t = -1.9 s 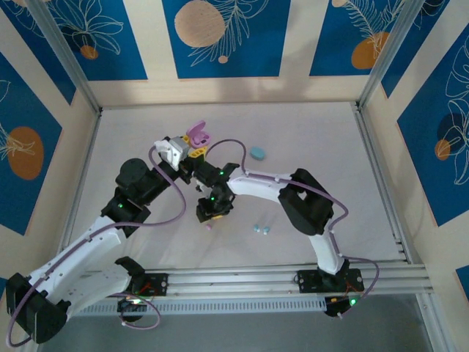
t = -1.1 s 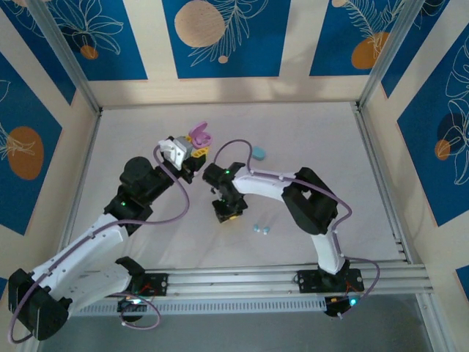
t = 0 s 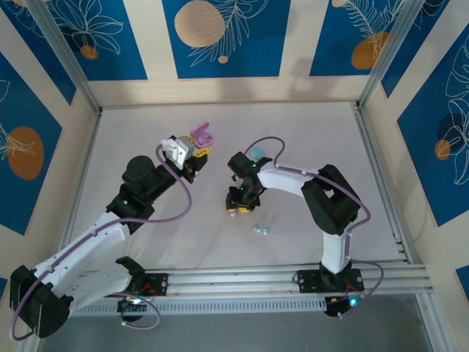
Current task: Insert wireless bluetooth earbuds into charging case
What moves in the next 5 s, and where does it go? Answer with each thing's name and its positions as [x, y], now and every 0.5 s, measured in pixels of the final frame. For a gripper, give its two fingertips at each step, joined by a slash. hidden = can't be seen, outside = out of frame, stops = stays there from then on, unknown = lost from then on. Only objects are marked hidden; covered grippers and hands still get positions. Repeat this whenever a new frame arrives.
pink charging case: [202, 136] [202, 136] [202, 136] [202, 136] [202, 136] [202, 136] [202, 136] [205, 138] [219, 143] [235, 150] [245, 154]
pink earbud: [234, 213] [230, 214] [229, 213] [227, 212] [227, 211] [228, 212] [228, 213] [233, 203] [250, 178] [260, 166] [257, 161]
robot's left gripper: [199, 139]/[207, 145] [199, 139]/[207, 145] [200, 139]/[207, 145] [200, 139]/[207, 145] [200, 139]/[207, 145] [200, 139]/[207, 145] [200, 139]/[207, 145] [200, 139]/[207, 145] [217, 145]/[223, 152] [237, 154]/[241, 162] [244, 156]/[247, 164]
robot's right gripper: [234, 204]/[243, 205] [231, 206]/[238, 206] [227, 202]/[235, 202] [224, 203]/[233, 203] [224, 204]/[231, 203] [225, 204]/[231, 203] [226, 206]/[232, 204] [228, 205]/[232, 204] [250, 168]/[253, 170] [262, 155]/[264, 156] [256, 150]/[258, 151]

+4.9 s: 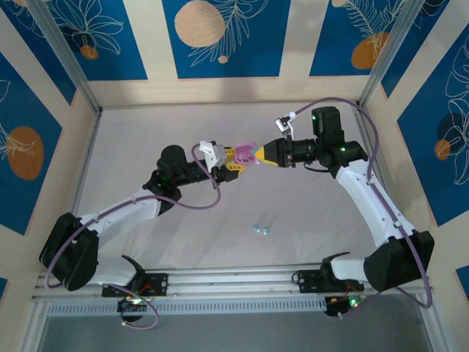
pink earbud: [257, 161] [254, 158] [253, 156] [252, 155] [251, 155] [251, 154] [251, 154] [251, 153] hidden hidden hidden
robot's right gripper: [258, 150]/[260, 151] [255, 146]/[257, 147] [253, 145]/[255, 146] [252, 144]/[255, 145] [252, 143]/[256, 144] [253, 141]/[258, 143] [255, 139]/[262, 142] [261, 124]/[268, 127] [246, 130]/[254, 134] [252, 140]/[260, 144] [249, 144]/[255, 151]

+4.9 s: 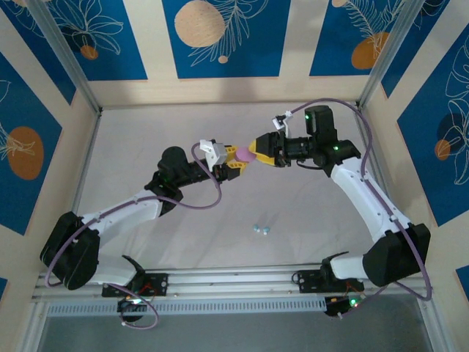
pink charging case: [245, 154] [244, 154] [241, 155] [231, 161] [221, 168] [213, 174] [213, 174] [213, 174] hidden hidden hidden
robot's left gripper: [244, 153]/[247, 161] [244, 151]/[247, 159] [240, 148]/[247, 163] [218, 148]/[234, 168] [189, 143]/[216, 157] [180, 147]/[208, 157] [182, 149]/[208, 158] [192, 153]/[216, 161] [202, 152]/[225, 159] [206, 155]/[228, 162] [206, 157]/[229, 164]
robot's right gripper: [252, 143]/[260, 150] [245, 147]/[248, 152] [247, 148]/[248, 151] [250, 147]/[253, 151] [226, 169]/[230, 172] [214, 167]/[218, 170] [220, 166]/[231, 170] [267, 149]/[280, 154] [271, 145]/[283, 150] [262, 141]/[273, 145] [254, 148]/[266, 149]

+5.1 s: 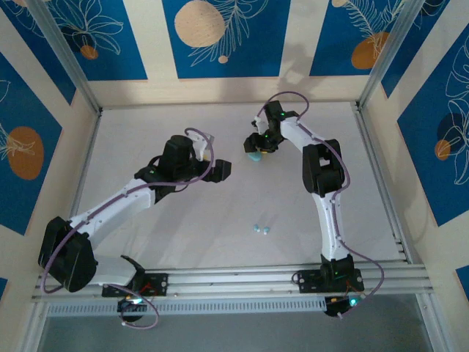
blue charging case: [254, 155] [253, 155] [253, 158] hidden [242, 163] [243, 162] [243, 163] [243, 160] [245, 158] stops
robot's left gripper: [206, 157]/[229, 163] [207, 154]/[229, 161] [206, 152]/[228, 159] [198, 154]/[222, 161] [219, 150]/[233, 155] [233, 155]/[243, 159] [240, 157]/[242, 157] [239, 154]/[241, 153] [242, 152]/[243, 151] stops
robot's right gripper: [252, 150]/[264, 149] [250, 153]/[262, 149] [252, 158]/[262, 154] [253, 165]/[261, 162] [242, 161]/[249, 154] [242, 161]/[249, 153] [242, 162]/[250, 152] [250, 162]/[260, 149] [249, 158]/[258, 146] [249, 155]/[258, 143] [250, 154]/[255, 146]

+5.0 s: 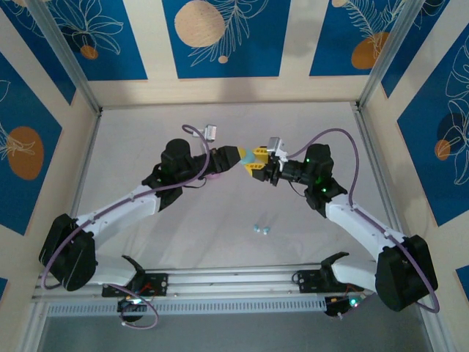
blue charging case: [247, 157] [244, 163] [244, 166] [244, 166] [244, 166] [244, 164] [243, 162] [242, 160] [237, 155] [229, 150] [226, 150]
robot's left gripper: [240, 153]/[245, 151] [233, 151]/[242, 168] [239, 160]/[242, 174] [241, 162]/[243, 173] [242, 162]/[244, 174] [243, 164]/[244, 173] [242, 161]/[244, 170] [241, 163]/[243, 171] [237, 159]/[240, 167] [228, 151]/[233, 159] [225, 151]/[229, 159]
robot's right gripper: [250, 154]/[255, 146] [248, 161]/[251, 153] [248, 164]/[248, 157] [247, 164]/[248, 156] [247, 164]/[248, 156] [246, 164]/[248, 155] [249, 155]/[252, 144] [249, 140]/[255, 134] [268, 130]/[277, 128] [272, 172]/[280, 175] [258, 209]/[266, 209]

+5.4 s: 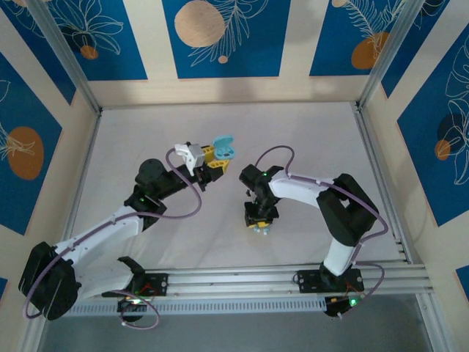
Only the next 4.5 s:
blue charging case: [224, 148] [223, 147] [223, 147] [222, 147] [222, 147] [221, 148] [223, 151] [229, 156] [233, 158] [238, 159]
blue earbud: [256, 229] [256, 229] [256, 228] [253, 222] [250, 217] [249, 201] [251, 186] [254, 174] [245, 169] [235, 164]
robot's left gripper: [222, 150]/[227, 157] [222, 150]/[227, 157] [222, 150]/[227, 157] [222, 150]/[227, 158] [221, 150]/[226, 158] [219, 149]/[225, 156] [220, 152]/[226, 158] [227, 158]/[233, 164] [234, 161]/[239, 168] [237, 160]/[242, 168]
robot's right gripper: [256, 220]/[263, 219] [256, 220]/[263, 219] [257, 220]/[263, 219] [257, 221]/[263, 219] [254, 213]/[258, 213] [251, 185]/[254, 186] [248, 178]/[250, 180] [255, 163]/[256, 164] [246, 153]/[248, 154] [237, 151]/[240, 151]

